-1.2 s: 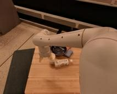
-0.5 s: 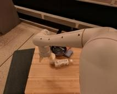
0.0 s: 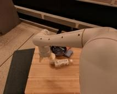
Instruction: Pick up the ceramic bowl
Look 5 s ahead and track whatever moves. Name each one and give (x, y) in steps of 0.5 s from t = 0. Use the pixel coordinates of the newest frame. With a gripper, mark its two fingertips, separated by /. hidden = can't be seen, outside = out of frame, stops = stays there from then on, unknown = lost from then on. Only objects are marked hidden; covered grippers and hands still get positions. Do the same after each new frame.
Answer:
robot's right gripper: (41, 62)/(52, 60) (41, 62)/(52, 60) (41, 59)/(52, 58) (45, 49)/(56, 47) (46, 45)/(58, 44) (48, 45)/(59, 43) (51, 39)/(62, 37) (58, 40)/(67, 40) (59, 45)/(68, 46) (60, 47)/(68, 48) (60, 48)/(68, 49)

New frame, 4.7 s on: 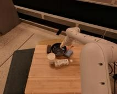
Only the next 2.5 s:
robot's right gripper: (60, 48)/(69, 49) (60, 49)/(68, 50) (60, 49)/(68, 51) (60, 50)/(68, 51) (62, 51)/(67, 51) (64, 51)/(65, 51)

